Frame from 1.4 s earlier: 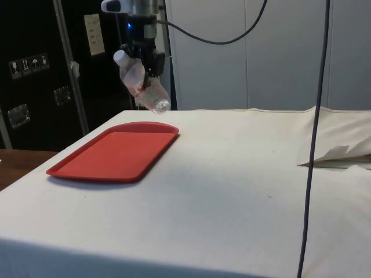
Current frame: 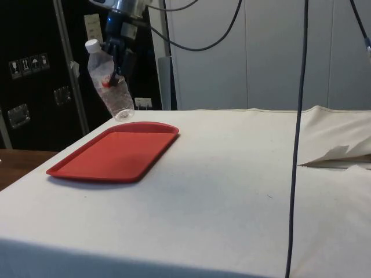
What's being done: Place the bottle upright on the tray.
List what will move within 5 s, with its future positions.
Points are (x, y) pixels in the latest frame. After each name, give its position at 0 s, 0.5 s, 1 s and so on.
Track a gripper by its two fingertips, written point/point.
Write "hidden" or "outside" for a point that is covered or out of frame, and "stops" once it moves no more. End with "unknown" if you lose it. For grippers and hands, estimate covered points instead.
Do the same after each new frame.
clear plastic bottle with white cap: (111, 82) (108, 87) (106, 93) (104, 98) (105, 105) (106, 109) (110, 112) (113, 115) (112, 117) stops
black two-finger robot gripper: (106, 81)/(112, 86) (104, 86)/(110, 91) (102, 91)/(108, 96) (100, 96)/(106, 101) (102, 102)/(107, 108) (102, 106)/(109, 112) (106, 109)/(113, 115) (108, 111)/(115, 117) (108, 113)/(114, 119) stops

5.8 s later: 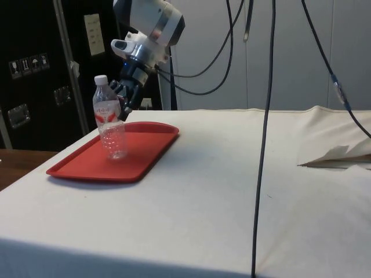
black two-finger robot gripper: (102, 108)/(122, 120) (101, 105)/(120, 118) (100, 100)/(119, 113) (99, 93)/(118, 106) (97, 86)/(116, 99) (96, 79)/(115, 91) (94, 72)/(114, 84) (93, 69)/(112, 80) (93, 68)/(111, 76) (93, 64)/(112, 71) (93, 59)/(112, 65)

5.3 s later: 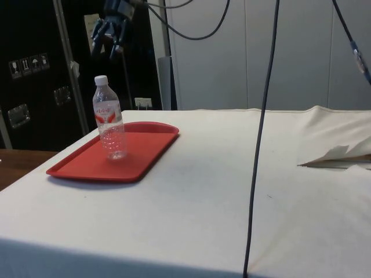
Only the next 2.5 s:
black two-finger robot gripper: (93, 57)/(112, 62) (94, 58)/(113, 63) (96, 60)/(116, 64) (99, 61)/(120, 66) (101, 62)/(124, 67) (104, 63)/(128, 69)

